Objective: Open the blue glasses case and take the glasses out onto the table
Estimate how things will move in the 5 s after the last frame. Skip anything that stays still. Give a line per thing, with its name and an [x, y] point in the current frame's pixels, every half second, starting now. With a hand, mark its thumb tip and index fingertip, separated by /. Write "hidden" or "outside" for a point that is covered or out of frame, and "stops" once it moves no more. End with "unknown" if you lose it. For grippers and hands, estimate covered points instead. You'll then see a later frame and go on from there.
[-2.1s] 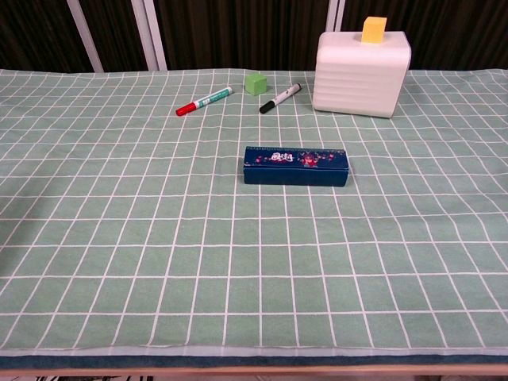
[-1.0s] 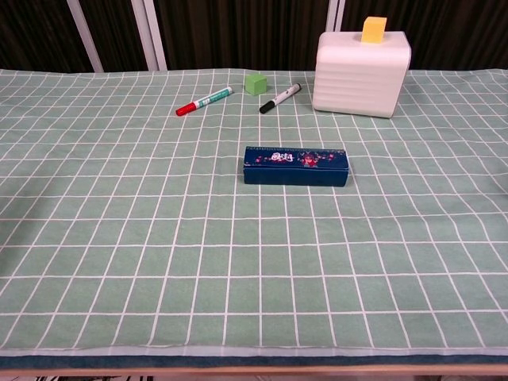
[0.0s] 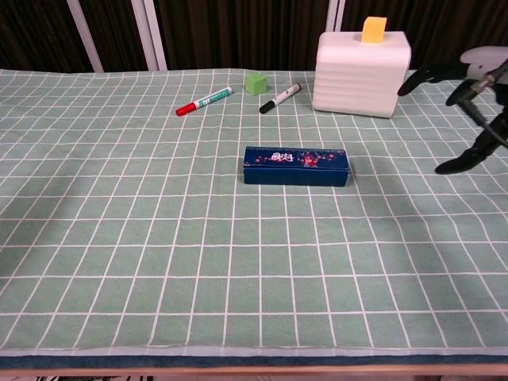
right robot hand: [437, 170]/[399, 94] [331, 158]/[308, 102] [283, 149]/[273, 120] [273, 160]/[264, 130] [271, 164]/[263, 132] [266, 168]/[260, 135] [262, 168]/[258, 141] [262, 167]/[258, 145] stops

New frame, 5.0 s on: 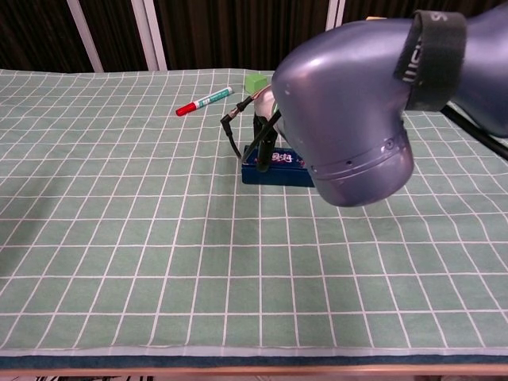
blue glasses case: [294, 167] [297, 168] [306, 169] [310, 173] [308, 171] [310, 167] [310, 158] [311, 155] [314, 154] [314, 150] [314, 147]
right robot hand: [262, 171]/[258, 148] [266, 169]/[260, 149] [275, 168]/[267, 150] [279, 172]/[269, 154] [277, 170]/[267, 152] [280, 166]/[270, 148] [281, 156]/[272, 138] [283, 155]/[272, 136] [284, 152]/[271, 125] [289, 152]/[278, 121] [289, 136]/[279, 94]

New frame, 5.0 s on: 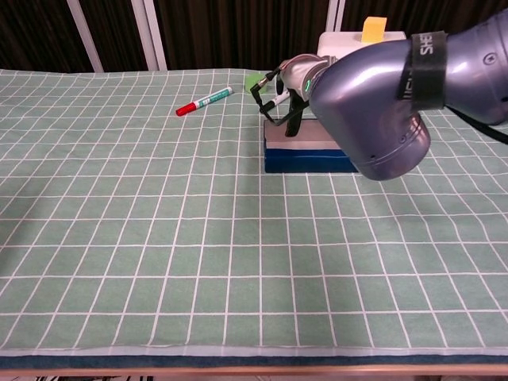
blue glasses case: [314, 147] [313, 146] [313, 149] [313, 149] [313, 149] [313, 151] [313, 153] [310, 154] [306, 156] [302, 158] [295, 167]
right robot hand: [289, 136]/[279, 94] [308, 133]/[296, 87] [328, 151]/[311, 105] [335, 171]/[320, 127] [337, 174]/[325, 134] [341, 174]/[330, 136] [334, 174]/[323, 140] [307, 175]/[297, 142] [286, 178]/[276, 148] [275, 182]/[264, 157] [299, 198]/[283, 164]

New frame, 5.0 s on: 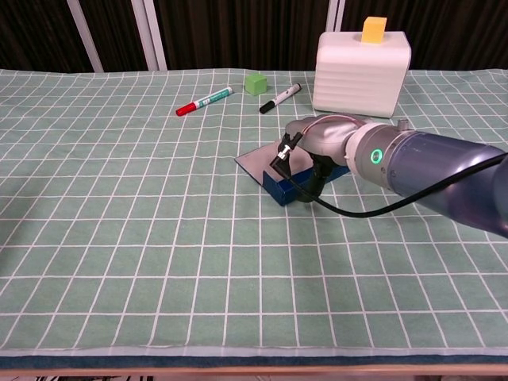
blue glasses case: [295, 167] [294, 169] [297, 180] [300, 185] [302, 187] [314, 194] [336, 200] [356, 205] [360, 205] stops
wire-frame glasses: hidden [313, 175] [321, 184] [325, 189] [328, 190] [340, 192] [356, 191] [370, 187] stops
right robot hand: [299, 198]/[283, 164] [317, 198]/[300, 161] [330, 209]/[313, 172] [339, 210]/[319, 177] [345, 191]/[323, 180] [363, 191]/[343, 181] [390, 187]/[370, 178] [416, 174]/[398, 170] [419, 174]/[399, 161] [412, 192]/[384, 143] [407, 188]/[384, 137]

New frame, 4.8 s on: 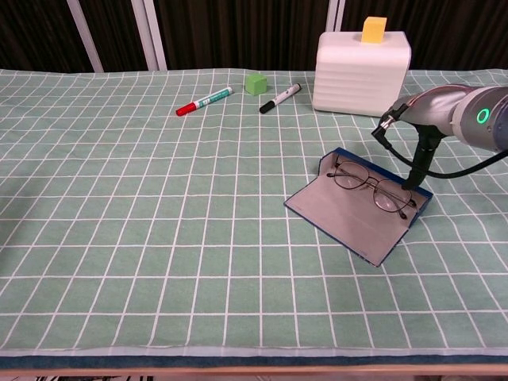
blue glasses case: [360, 205] [364, 205] [369, 204] [372, 201] [373, 197] [372, 192] [371, 187] stops
wire-frame glasses: [371, 187] [374, 185] [376, 183] [376, 180] [374, 175] [371, 171] [366, 167] stops
right robot hand: [404, 187]/[381, 136] [412, 190]/[389, 140] [415, 188]/[393, 139] [412, 182]/[391, 133] [404, 173]/[384, 127] [389, 166]/[370, 120] [374, 161]/[356, 114] [361, 154]/[347, 109] [373, 155]/[360, 116] [364, 148]/[356, 121] [355, 155]/[349, 137]

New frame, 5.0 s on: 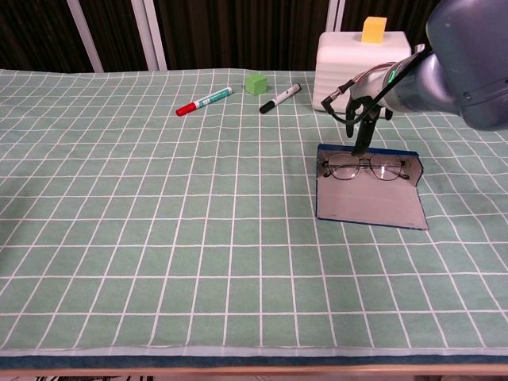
blue glasses case: [371, 187] [371, 187] [371, 187] [371, 187] [371, 187] [368, 188] [361, 187] [343, 182] [323, 167] [315, 153] [310, 136]
wire-frame glasses: [365, 167] [365, 167] [365, 167] [365, 167] [365, 167] [362, 167] [354, 165] [337, 159] [319, 144] [314, 132] [314, 118]
right robot hand: [355, 155]/[349, 137] [356, 156]/[351, 145] [358, 157]/[354, 149] [360, 157]/[357, 149] [361, 158]/[358, 149] [359, 159]/[356, 150] [351, 156]/[347, 148] [334, 150]/[331, 141] [316, 135]/[313, 125] [311, 122]/[307, 110] [310, 108]/[305, 92]

